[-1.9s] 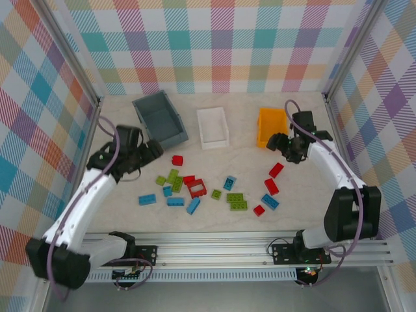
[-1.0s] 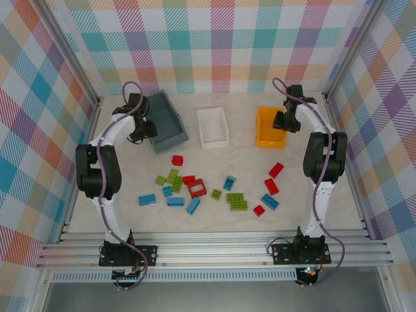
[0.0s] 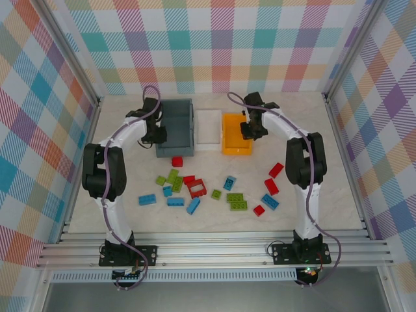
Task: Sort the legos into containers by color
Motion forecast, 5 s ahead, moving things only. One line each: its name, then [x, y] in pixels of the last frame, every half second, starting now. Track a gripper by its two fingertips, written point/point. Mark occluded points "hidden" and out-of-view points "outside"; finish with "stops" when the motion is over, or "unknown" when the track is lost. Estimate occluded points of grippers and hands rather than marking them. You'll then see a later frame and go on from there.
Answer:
orange bin: [237, 134] [249, 137] [252, 137] stops
long red brick: [276, 170] [276, 170] [276, 170] [276, 170] [278, 171] hidden hidden [250, 144] stops
long blue brick: [147, 200] [147, 200] [147, 200] [147, 200] hidden hidden hidden [147, 200] [147, 200] [147, 200] [151, 173]
robot's left gripper: [158, 140]/[160, 140] [159, 140]/[162, 140] [148, 133]/[163, 132] [179, 157]/[198, 158] [190, 177]/[208, 179] [184, 173]/[203, 174] [175, 166]/[196, 164] [148, 186]/[167, 177] [141, 209]/[151, 190] [144, 204]/[147, 190] [144, 201]/[145, 194]
robot's right gripper: [247, 136]/[252, 136] [261, 140]/[266, 140] [263, 135]/[279, 135] [270, 167]/[287, 174] [271, 171]/[283, 177] [267, 159]/[273, 161] [247, 142]/[256, 144] [239, 133]/[255, 134] [197, 194]/[210, 180] [192, 204]/[204, 189] [192, 202]/[205, 188]

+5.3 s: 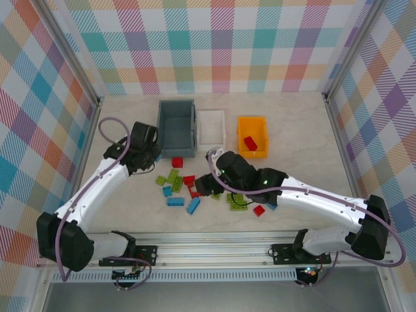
long blue brick: [154, 157] [174, 137] [176, 136] [178, 135] stops
long green brick: [235, 197] [235, 197] [235, 197] [235, 197] [235, 197] hidden hidden hidden [214, 139] hidden [214, 138]
robot's left gripper: [150, 157]/[154, 151] [169, 135]/[174, 133] [168, 142]/[180, 138] [166, 135]/[184, 129] [172, 171]/[190, 168] [170, 172]/[188, 168] [162, 169]/[179, 165] [163, 169]/[181, 165] [162, 170]/[179, 166] [154, 194]/[170, 187] [158, 199]/[172, 195]
robot's right gripper: [197, 182]/[213, 173] [203, 163]/[220, 160] [225, 180]/[244, 181] [227, 200]/[250, 200] [224, 198]/[246, 196] [228, 198]/[242, 197] [212, 164]/[226, 159] [205, 137]/[217, 129] [204, 139]/[218, 129] [195, 177]/[210, 166] [195, 205]/[210, 196]

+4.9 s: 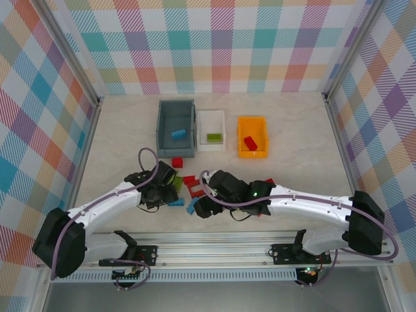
red window frame brick: [197, 189] [197, 189] [197, 189] [197, 189] [197, 189] [197, 189] [197, 189] [197, 189] [214, 170] [234, 148] [251, 130]
robot's left gripper: [157, 201]/[172, 196] [159, 198]/[171, 195] [160, 194]/[174, 192] [163, 192]/[171, 190] [164, 164]/[171, 163] [170, 142]/[178, 141] [167, 139]/[179, 137] [166, 163]/[180, 160] [154, 178]/[167, 173] [166, 178]/[179, 173] [200, 167]/[214, 165]
robot's right gripper: [197, 207]/[212, 197] [194, 204]/[210, 196] [194, 205]/[209, 197] [194, 206]/[209, 198] [197, 191]/[213, 184] [203, 169]/[220, 166] [219, 175]/[235, 174] [203, 185]/[213, 183] [200, 187]/[206, 186] [224, 159]/[227, 159] [258, 128]/[260, 128]

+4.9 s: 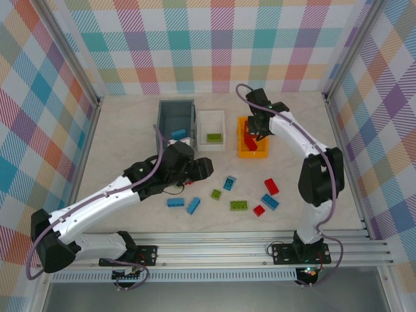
small green brick: hidden hidden hidden hidden [160, 181] [160, 181] hidden hidden hidden hidden [209, 123]
robot's left gripper: [197, 169]/[210, 166] [201, 165]/[214, 163] [192, 165]/[206, 163] [147, 187]/[160, 177] [153, 189]/[163, 176] [156, 187]/[161, 179] [180, 155]/[185, 152] [212, 133]/[218, 131] [207, 127]/[217, 125] [210, 123]/[222, 120] [219, 172]/[233, 171]
robot's right gripper: [258, 130]/[260, 130] [255, 128]/[259, 128] [253, 125]/[260, 124] [211, 162]/[220, 159] [197, 194]/[207, 188] [197, 193]/[206, 188] [224, 170]/[235, 169] [244, 162]/[254, 163] [246, 164]/[258, 166] [267, 173]/[282, 178] [265, 186]/[280, 188]

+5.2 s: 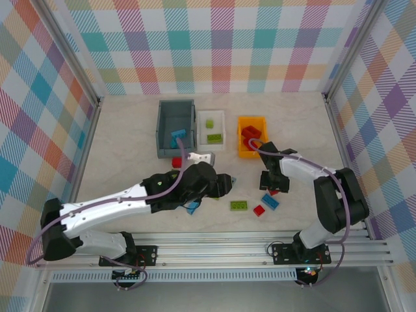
long blue brick: [179, 134] [179, 134] [179, 134] [179, 134] [179, 134] [179, 134] [179, 134] [179, 134] [180, 135] [186, 140] [188, 139]
long red brick: [272, 187] [270, 179] hidden [245, 144] stops
long blue brick: hidden hidden [176, 202] [176, 202] [176, 202] [176, 202] [175, 200] [165, 152] [176, 136] [177, 135] hidden
robot's left gripper: [214, 181]/[228, 181] [195, 179]/[209, 177] [187, 176]/[201, 174] [177, 181]/[192, 178] [155, 206]/[170, 197] [170, 209]/[176, 195] [175, 200]/[175, 196] [164, 152]/[166, 149] [176, 136]/[179, 134] [172, 137]/[183, 133] [181, 145]/[194, 142]
robot's right gripper: [266, 188]/[279, 190] [265, 175]/[271, 176] [248, 140]/[254, 141] [246, 134]/[258, 134] [218, 187]/[230, 181] [204, 206]/[217, 196] [205, 207]/[216, 198] [209, 191]/[221, 184] [210, 172]/[222, 168] [217, 174]/[231, 172] [242, 187]/[257, 188]

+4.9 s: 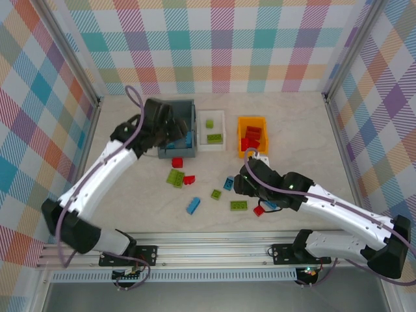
small red brick: [259, 211] [259, 211] [259, 211] [257, 209] hidden [254, 145] stops
robot's left gripper: [170, 134]/[182, 129] [206, 197]/[219, 200] [208, 197]/[222, 200] [206, 194]/[220, 197] [197, 179]/[212, 181] [190, 180]/[205, 182] [178, 179]/[193, 178] [174, 187]/[190, 186] [165, 193]/[182, 192] [169, 191]/[184, 191] [171, 187]/[184, 189]
robot's right gripper: [238, 182]/[253, 182] [255, 206]/[273, 213] [255, 203]/[267, 214] [255, 205]/[260, 210] [256, 144]/[262, 147] [249, 140]/[260, 142] [246, 126]/[262, 128] [232, 189]/[246, 185] [222, 193]/[237, 189] stops

